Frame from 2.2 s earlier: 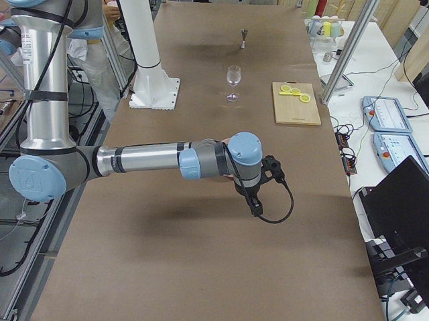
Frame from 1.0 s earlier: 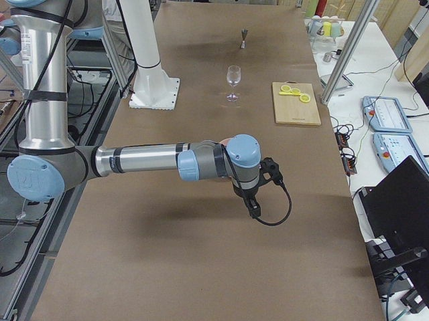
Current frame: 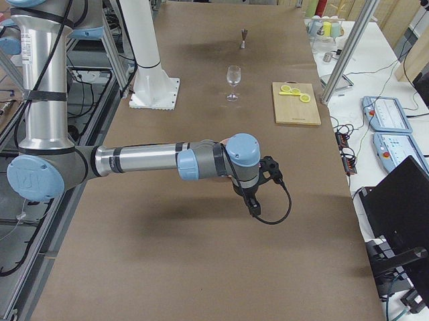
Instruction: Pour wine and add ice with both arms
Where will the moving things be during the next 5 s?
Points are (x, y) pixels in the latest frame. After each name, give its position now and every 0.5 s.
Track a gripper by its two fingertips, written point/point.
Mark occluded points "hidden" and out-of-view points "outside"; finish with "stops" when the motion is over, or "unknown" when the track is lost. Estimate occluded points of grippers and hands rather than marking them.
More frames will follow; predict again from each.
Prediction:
robot's left gripper: outside/(241, 3) (245, 7)/(239, 11) (246, 10)/(239, 15) (245, 14)/(239, 19) (237, 25)/(232, 27) (235, 30)/(230, 32) (234, 35)/(229, 38) (238, 36)/(232, 41) (242, 34)/(236, 40) (240, 39)/(234, 45) (242, 39)/(236, 45)
robot's right gripper: (242, 191)/(253, 213) (246, 181)/(257, 203) (248, 176)/(258, 198) (245, 178)/(254, 199) (243, 179)/(252, 201) (243, 179)/(252, 201) (242, 178)/(251, 200) stops

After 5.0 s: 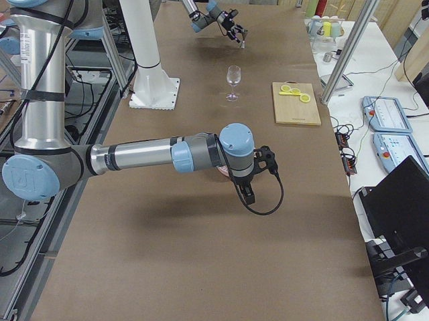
steel jigger: (243, 39) (243, 39) (243, 39) (243, 39) (243, 39) (242, 38) (241, 36) (239, 34) (237, 35) (235, 43) (234, 51)
robot's left gripper: (242, 39)/(236, 45) (243, 39)/(237, 45) (243, 40)/(238, 46) (243, 41)/(239, 46) (242, 43)/(240, 45) (242, 43)/(241, 44) (239, 44)/(238, 45) (239, 38)/(237, 39) (236, 40)/(234, 41) (236, 53)/(233, 54) (234, 60)/(231, 61)
robot's right gripper: (240, 178)/(248, 200) (238, 178)/(247, 200) (238, 177)/(247, 199) (238, 177)/(247, 199) (238, 177)/(246, 199) (237, 177)/(246, 199) (237, 177)/(246, 199) (238, 175)/(247, 196) (233, 178)/(245, 199) (233, 173)/(243, 194) (233, 169)/(241, 191)

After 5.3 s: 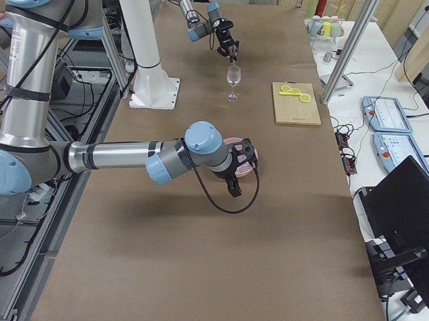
steel jigger: (233, 56) (236, 56) (239, 55) (242, 55) (244, 54) (246, 54) (247, 54) (250, 53) (251, 53) (252, 52) (247, 54)
robot's left gripper: (233, 63)/(230, 64) (239, 60)/(236, 62) (241, 60)/(238, 63) (244, 59)/(241, 62) (247, 59)/(244, 62) (249, 59)/(246, 62) (250, 59)/(247, 61) (252, 57)/(249, 60) (253, 57)/(251, 59) (253, 57)/(251, 59) (248, 58)/(247, 61)
robot's right gripper: (232, 169)/(239, 191) (232, 167)/(237, 190) (231, 164)/(237, 187) (232, 164)/(237, 187) (232, 164)/(237, 186) stops

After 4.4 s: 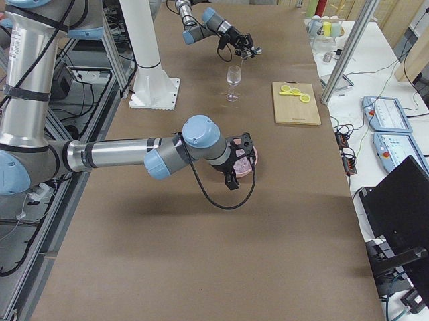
steel jigger: (252, 52) (248, 54) (246, 52) (247, 47) (247, 42) (246, 37) (245, 31) (249, 29) (253, 28) (258, 30) (262, 34)
robot's left gripper: (254, 57)/(252, 59) (249, 58)/(247, 61) (246, 56)/(244, 58) (245, 52)/(243, 55) (246, 49)/(244, 52) (250, 41)/(248, 43) (244, 35)/(243, 37) (242, 32)/(241, 33) (250, 30)/(250, 32) (258, 35)/(258, 37) (262, 40)/(262, 41)
robot's right gripper: (231, 161)/(237, 184) (231, 160)/(236, 183) (231, 160)/(236, 183) (231, 161)/(236, 184) (232, 162)/(237, 185) (232, 166)/(236, 189) (231, 169)/(235, 192) stops

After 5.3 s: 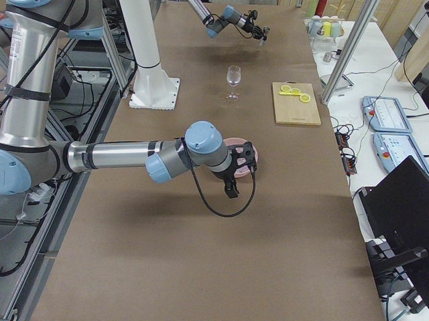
robot's left gripper: (262, 41)/(262, 42) (262, 42)/(262, 43) (262, 42)/(262, 44) (262, 43)/(261, 45) (261, 42)/(261, 46) (259, 39)/(258, 46) (249, 35)/(247, 41) (247, 24)/(245, 27) (249, 16)/(248, 18) (249, 16)/(251, 18) (254, 12)/(255, 14)
robot's right gripper: (233, 170)/(237, 193) (232, 170)/(236, 193) (232, 171)/(236, 193) (231, 171)/(235, 194) (231, 170)/(235, 193) (232, 170)/(236, 193) (236, 167)/(241, 189) (242, 157)/(247, 177) (239, 141)/(244, 158) (232, 138)/(237, 153) (234, 141)/(238, 155)

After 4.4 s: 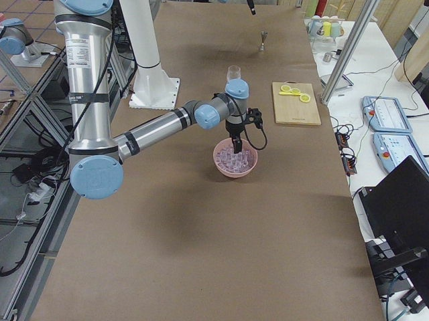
clear ice cube: (238, 159) (238, 159) (238, 159) (238, 156) (240, 140) (242, 124) (243, 107) (240, 87) (237, 67) (236, 71) (235, 77)
robot's left gripper: (249, 16)/(250, 17) (254, 13)/(255, 15) outside/(256, 4) outside/(256, 1) outside outside outside stops
robot's right gripper: (232, 138)/(237, 153) (234, 141)/(238, 155) (232, 143)/(237, 157) (232, 149)/(236, 161) (232, 155)/(234, 160) (235, 143)/(237, 147) (239, 100)/(240, 104) (236, 70)/(236, 73) (237, 65)/(237, 69) (236, 66)/(235, 70) (241, 61)/(240, 74)

